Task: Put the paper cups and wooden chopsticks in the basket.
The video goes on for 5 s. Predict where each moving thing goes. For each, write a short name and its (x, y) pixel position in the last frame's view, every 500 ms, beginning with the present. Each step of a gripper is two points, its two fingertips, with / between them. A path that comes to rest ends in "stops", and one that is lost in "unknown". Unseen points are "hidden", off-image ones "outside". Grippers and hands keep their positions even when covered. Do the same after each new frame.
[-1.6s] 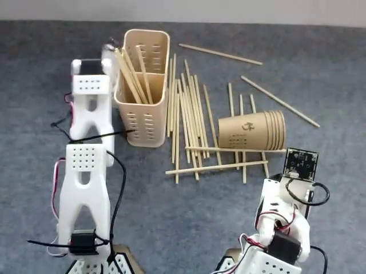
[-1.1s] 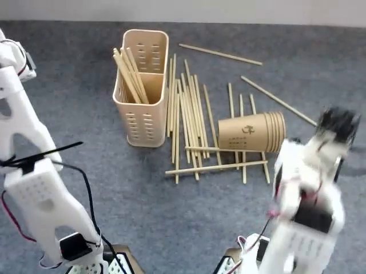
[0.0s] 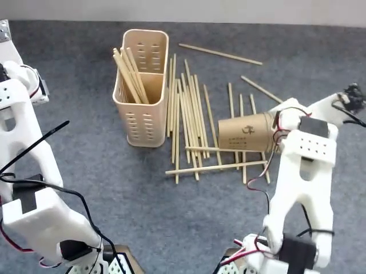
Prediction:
stack of brown paper cups: (252, 132) (241, 128) (230, 123) (219, 119) (237, 117) (257, 121) (278, 126) (284, 127) (276, 124) (272, 119) (270, 119)
wooden chopstick: (236, 150) (231, 152) (226, 155) (221, 157) stops
wooden chopstick: (234, 126) (231, 126) (228, 125) (225, 125) stops
wooden chopstick: (243, 139) (239, 138) (235, 138) (230, 137) stops
wooden chopstick: (260, 138) (251, 138) (242, 137) (234, 137) stops
left gripper: (23, 97)/(37, 93) (28, 98)/(42, 94) (33, 99)/(47, 95) (38, 100)/(53, 96) (37, 100)/(52, 96) (34, 103)/(49, 98) (30, 106)/(45, 102) (31, 109)/(46, 104) (33, 109)/(48, 104) (30, 109)/(45, 104) (28, 109)/(43, 105)
right gripper: (273, 121)/(281, 143) (264, 122)/(272, 139) (255, 123)/(262, 136) (246, 124)/(253, 132) (251, 106)/(258, 112) (271, 108)/(279, 114) (296, 114)/(305, 122) (303, 116)/(313, 123) (294, 113)/(305, 120) (289, 109)/(299, 114) (277, 111)/(286, 114)

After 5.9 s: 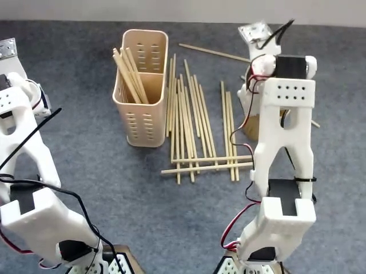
stack of brown paper cups: (266, 120) (249, 79) (231, 37) (208, 19) (176, 38) (149, 53) (144, 52) stops
left gripper: (24, 111)/(39, 106) (24, 111)/(39, 106) (24, 111)/(39, 106) (23, 112)/(38, 108) (20, 116)/(35, 111) (18, 119)/(33, 114) (15, 116)/(29, 111) (0, 106)/(13, 100) (57, 130)/(72, 129) (63, 147)/(77, 145) (65, 147)/(79, 144)
right gripper: (256, 114)/(263, 114) (229, 75)/(237, 75) (202, 36)/(211, 35) (176, 21)/(185, 19) (151, 41)/(160, 38) (131, 56)/(141, 52) (147, 59)/(167, 51) (230, 98)/(248, 94) (253, 137)/(271, 136) (235, 128)/(254, 126) (225, 130)/(243, 128)

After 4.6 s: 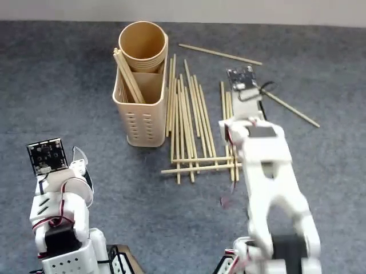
wooden chopstick: (222, 158) (222, 158) (223, 158) (219, 162) (222, 160) (222, 166) stops
wooden chopstick: (213, 167) (213, 167) (211, 169) (207, 176) (208, 182) stops
wooden chopstick: (225, 124) (225, 124) (233, 124) (210, 62) (180, 37) (137, 40) (138, 51) (136, 75) (134, 88) stops
wooden chopstick: (230, 136) (230, 136) (234, 137) (212, 74) (181, 46) (140, 48) (141, 58) (133, 83) (129, 98) stops
wooden chopstick: (233, 136) (233, 136) (237, 137) (215, 74) (184, 46) (142, 46) (145, 50) (152, 60) (181, 98) (194, 114) (194, 114)
left gripper: (61, 150)/(74, 147) (66, 146)/(81, 144) (66, 146)/(81, 144) (68, 147)/(82, 145) (73, 147)/(86, 146) (75, 147)/(89, 146) (77, 148)/(90, 147) (77, 148)/(90, 147) (77, 148)/(90, 147) (79, 147)/(93, 146) (80, 147)/(93, 146)
right gripper: (230, 124)/(249, 122) (224, 131)/(241, 130) (233, 129)/(238, 128) (209, 52)/(216, 51) (172, 5)/(180, 3) (122, 13)/(134, 11) (131, 37)/(142, 37) (137, 53)/(151, 45) (164, 64)/(174, 54) (205, 97)/(219, 92) (197, 119)/(210, 114)

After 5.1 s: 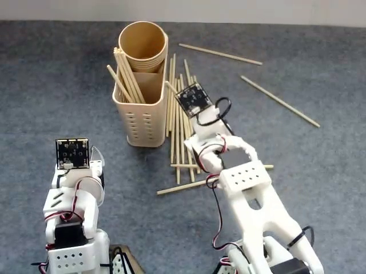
wooden chopstick: (194, 114) (200, 112) (208, 110) (207, 112) (206, 114) (187, 99) (163, 79) (139, 60) (133, 73) (133, 94) (133, 94)
wooden chopstick: hidden (209, 127) (209, 127) (210, 127) (210, 127) (190, 106) (163, 80) (137, 54) (135, 67) (138, 90) (138, 90)
right gripper: (193, 123)/(206, 117) (206, 126)/(211, 123) (216, 129)/(222, 127) (211, 128)/(218, 125) (206, 126)/(214, 124) (185, 112)/(194, 108) (161, 95)/(172, 89) (137, 78)/(149, 71) (158, 97)/(173, 90) (191, 124)/(208, 119) (194, 140)/(206, 136)

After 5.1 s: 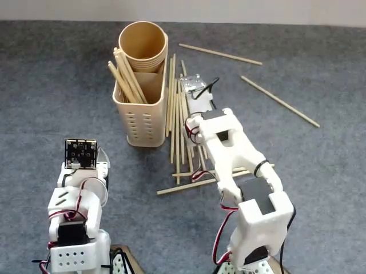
wooden chopstick: (198, 117) (199, 116) (191, 79) (139, 58) (153, 79) (160, 86) (160, 86) (160, 86) (160, 86) hidden hidden
wooden chopstick: (197, 117) (197, 117) (189, 79) (136, 54) (128, 87) (128, 99) stops
wooden chopstick: (190, 99) (190, 99) hidden hidden hidden (192, 98) (192, 98) (192, 98) (175, 53) (149, 47) (127, 58)
wooden chopstick: (195, 130) (198, 129) (199, 128) hidden hidden (200, 128) hidden (202, 128) (183, 78) (156, 68) (132, 75)
right gripper: (194, 143)/(206, 139) (201, 139)/(207, 138) (180, 67)/(189, 65) (130, 53)/(138, 49) (130, 58)/(148, 51) (200, 91)/(219, 84) (193, 139)/(208, 132) (201, 131)/(207, 129) (175, 68)/(182, 65) (146, 53)/(154, 50) (123, 52)/(133, 48)

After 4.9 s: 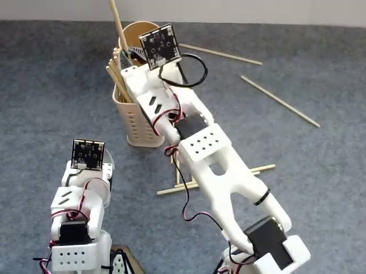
wooden chopstick: (126, 49) (132, 94) stops
wooden chopstick: (133, 68) (128, 103) (127, 106) stops
wooden chopstick: hidden hidden (187, 115) (189, 115) (193, 106) (204, 64) (140, 49) (125, 43) (128, 78) (129, 99) (129, 99)
wooden chopstick: (188, 138) (188, 138) (188, 138) (191, 136) (196, 127) (204, 84) (144, 64) (128, 54) (128, 85) (128, 103) (128, 103)
right gripper: (122, 50)/(130, 47) (128, 58)/(146, 49) (186, 130)/(202, 122) (190, 140)/(201, 135) (195, 141)/(203, 138) (206, 108)/(213, 107) (135, 51)/(145, 45) (121, 53)/(131, 47) (142, 63)/(157, 54) (161, 88)/(177, 77) (179, 136)/(187, 122)

